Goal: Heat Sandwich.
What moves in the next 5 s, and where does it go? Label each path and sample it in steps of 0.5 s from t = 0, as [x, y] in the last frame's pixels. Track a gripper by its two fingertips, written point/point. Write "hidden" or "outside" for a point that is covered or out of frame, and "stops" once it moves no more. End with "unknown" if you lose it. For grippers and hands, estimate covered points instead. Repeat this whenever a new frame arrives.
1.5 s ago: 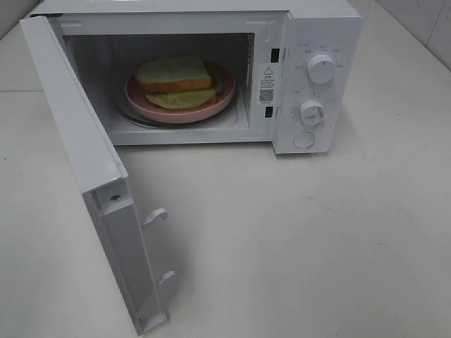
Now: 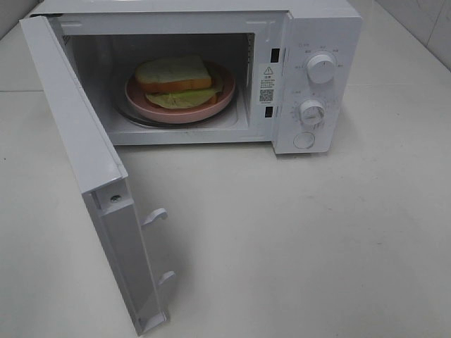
white microwave door: [90, 166] [90, 166] [90, 166] [90, 166] [90, 166] [90, 166] [90, 166] [117, 152] [147, 126] [167, 97] [166, 92]
black robot gripper: outside outside outside outside outside outside [34, 110]/[39, 149] [64, 112]/[69, 151] [104, 103]/[117, 141] [138, 88]/[163, 123] [190, 75]/[226, 106]

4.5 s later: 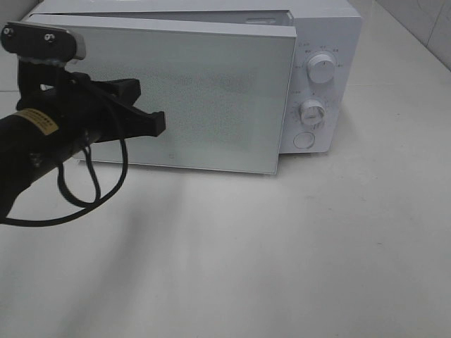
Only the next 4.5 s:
white microwave door: [167, 97] [166, 92] [166, 92] [166, 91] [166, 91] [166, 90] stops
black robot gripper: [138, 88]/[163, 123] [190, 75]/[226, 106] [233, 66]/[272, 95] [259, 65]/[300, 94] [269, 65]/[310, 94] [271, 67]/[312, 97] [278, 62]/[318, 90] [283, 60]/[323, 87] [281, 55]/[321, 83] [279, 50]/[319, 77]

